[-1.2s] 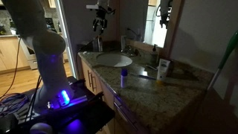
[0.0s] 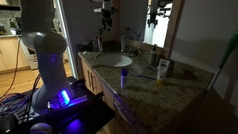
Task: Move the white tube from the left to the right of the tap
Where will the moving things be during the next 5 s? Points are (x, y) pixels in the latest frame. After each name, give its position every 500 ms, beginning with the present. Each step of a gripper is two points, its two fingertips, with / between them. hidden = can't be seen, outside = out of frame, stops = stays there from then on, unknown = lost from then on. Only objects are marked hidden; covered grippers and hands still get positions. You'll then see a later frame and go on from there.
white tube: (123, 44) (123, 44) (123, 44) (123, 44) (123, 44) (123, 44) (123, 42) (122, 41) (126, 33) (129, 36) (132, 46)
gripper: (109, 31)/(105, 30) (115, 35)/(112, 33) (119, 34)/(116, 31) (123, 37)/(120, 35) (125, 39)/(123, 36) (125, 39)/(123, 38) (124, 39)/(124, 39) (124, 37)/(124, 37) (126, 23)/(126, 23) (132, 28)/(132, 28) (133, 41)/(133, 41)

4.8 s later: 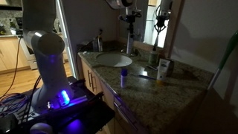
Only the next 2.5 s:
white tube: (130, 44) (135, 49) (138, 48) stops
gripper: (132, 37)/(132, 37) (136, 44)/(136, 44) (139, 43)/(139, 42) (138, 43)/(138, 43) (138, 43)/(138, 41) (134, 35)/(135, 31)

